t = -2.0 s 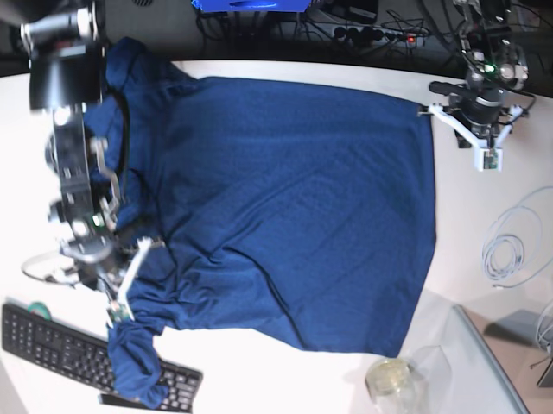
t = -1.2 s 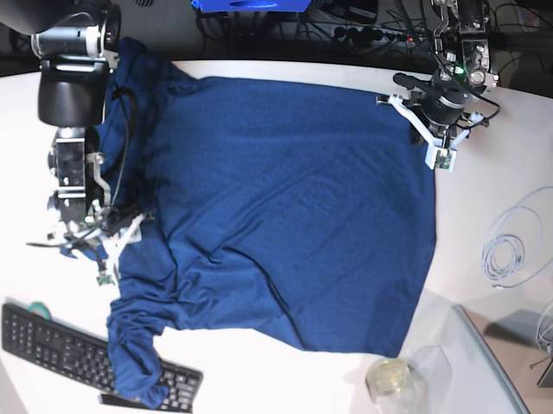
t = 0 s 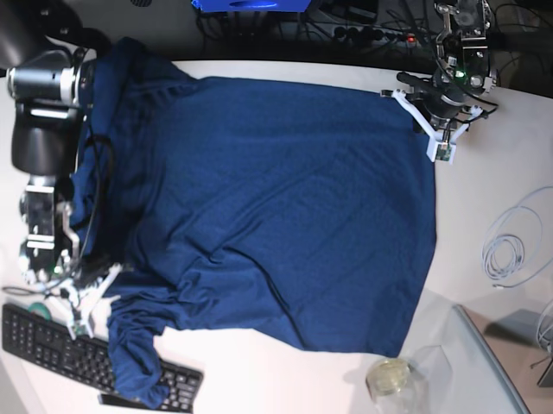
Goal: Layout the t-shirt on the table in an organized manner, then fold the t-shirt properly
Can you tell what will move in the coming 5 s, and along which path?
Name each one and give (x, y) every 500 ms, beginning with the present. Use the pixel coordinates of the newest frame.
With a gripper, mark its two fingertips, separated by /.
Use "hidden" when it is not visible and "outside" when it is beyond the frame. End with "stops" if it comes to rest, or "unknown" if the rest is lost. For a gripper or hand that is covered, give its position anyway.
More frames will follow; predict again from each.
blue long-sleeved t-shirt: (256, 210) (256, 210) (256, 210) (256, 210) (256, 210) (257, 216) (245, 217) stops
robot's left gripper: (418, 129)/(418, 129) (467, 134)/(467, 134) (493, 108)/(493, 108) (453, 109)/(453, 109) (433, 123)/(403, 127) (422, 163)/(420, 163) (346, 168)/(344, 168) (376, 161)/(340, 157) (381, 156)/(348, 160) (373, 158)/(352, 161) (370, 172)/(369, 172)
robot's right gripper: (99, 289)/(97, 289) (79, 302)/(48, 307) (70, 180)/(36, 179) (133, 164)/(131, 164) (132, 162)/(129, 163) (128, 163)/(126, 163) (128, 164)/(125, 165) (128, 164)/(126, 164) (130, 159)/(128, 159) (130, 159)/(128, 160) (135, 148)/(133, 148)

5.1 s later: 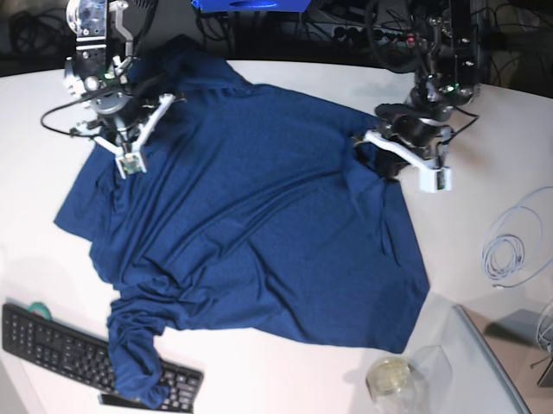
blue long-sleeved t-shirt: (246, 216) (261, 210) (256, 207) (251, 203) (247, 200) (244, 203) (238, 209) (232, 215) (232, 214) (233, 209) (233, 208)
robot's left gripper: (385, 172)/(384, 172) (497, 121)/(496, 122) (476, 110)/(474, 110) (444, 92)/(443, 92) (452, 114)/(427, 120) (433, 162)/(433, 162) (418, 205)/(418, 205) (439, 226)/(439, 226) (429, 130)/(429, 130) (448, 140)/(448, 140) (446, 153)/(445, 153)
robot's right gripper: (145, 149)/(142, 149) (158, 151)/(156, 151) (120, 159)/(120, 159) (95, 140)/(95, 140) (85, 152)/(85, 152) (105, 179)/(105, 179) (89, 213)/(89, 213) (71, 235)/(70, 235) (94, 165)/(93, 165) (95, 142)/(94, 142) (36, 191)/(18, 185)

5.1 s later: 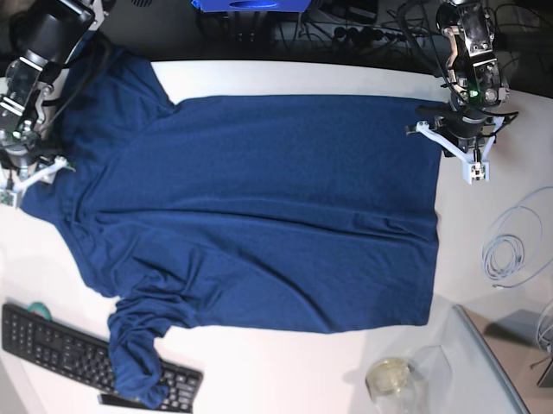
blue long-sleeved t-shirt: (233, 208) (233, 207) (233, 207) (240, 212) (247, 217) (248, 218) (249, 218) (249, 218) (249, 217) (249, 215) (250, 213)
robot's left gripper: (448, 152)/(447, 152) (448, 152)/(447, 152) (448, 153)/(448, 153) (504, 149)/(504, 149) (531, 127)/(531, 127) (530, 122)/(530, 122) (532, 141)/(531, 141) (493, 175)/(493, 175) (493, 146)/(493, 146) (439, 138)/(439, 138) (446, 135)/(446, 135)
robot's right gripper: (43, 186)/(23, 178) (28, 176)/(27, 176) outside (100, 269)/(99, 269) (275, 269)/(274, 270) (320, 284)/(318, 285) (345, 227)/(344, 228) (363, 196)/(342, 212) (145, 192)/(122, 190) (95, 154)/(77, 146) (77, 134)/(76, 134)

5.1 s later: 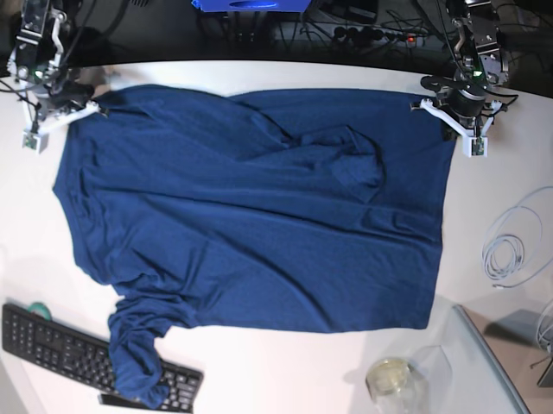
robot's left gripper: (446, 135)/(446, 135) (455, 147)/(454, 147) (481, 130)/(480, 130) (482, 130)/(481, 130) (485, 125)/(485, 125) stops
robot's right gripper: (70, 126)/(69, 126) (73, 138)/(58, 131) (156, 106)/(138, 111) (179, 95)/(161, 105) (166, 99)/(165, 100) (159, 136)/(158, 136) (163, 133)/(148, 145) (165, 111)/(148, 125) (183, 101)/(159, 118) (170, 100)/(170, 100) (170, 152)/(170, 153)

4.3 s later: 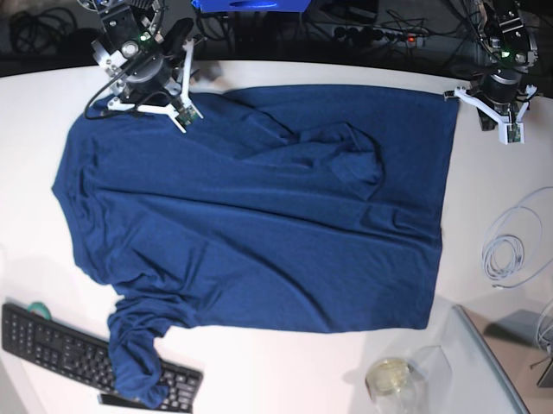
robot's left gripper: (486, 127)/(486, 127) (486, 127)/(486, 127) (486, 127)/(486, 127) (484, 126)/(483, 126) (479, 128)/(479, 128) (472, 119)/(472, 119) (479, 120)/(479, 120) (480, 110)/(480, 110) (467, 111)/(457, 113) (473, 122)/(464, 124) (471, 127)/(462, 130)
robot's right gripper: (183, 92)/(161, 107) (172, 123)/(171, 123) (161, 185)/(160, 186) (152, 194)/(133, 203) (62, 167)/(45, 166) (72, 161)/(59, 160) (45, 157)/(45, 157) (49, 170)/(33, 168) (93, 147)/(78, 143) (114, 129)/(114, 129) (107, 102)/(107, 102)

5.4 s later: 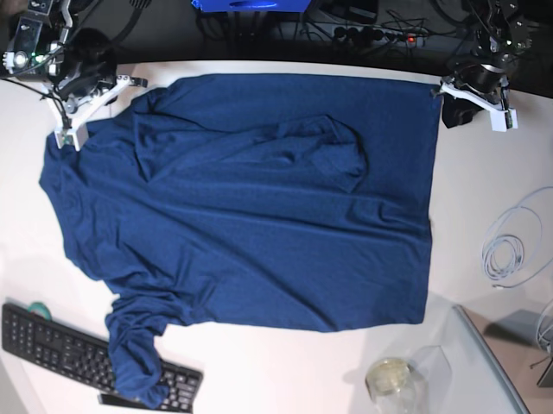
robot's left gripper: (458, 123)/(449, 125) (404, 152)/(395, 152) (400, 127)/(389, 124) (403, 4)/(403, 4) (428, 91)/(428, 91) (434, 83)/(434, 83) (428, 69)/(428, 68) (423, 78)/(423, 78) (418, 47)/(417, 47) outside outside
robot's right gripper: (110, 103)/(110, 103) (111, 91)/(111, 91) (110, 92)/(110, 92) (98, 89)/(98, 89) (103, 86)/(103, 86) (107, 92)/(107, 92) (104, 82)/(104, 82) (101, 94)/(101, 94) (103, 88)/(103, 88) (102, 95)/(102, 95) (102, 101)/(102, 101)

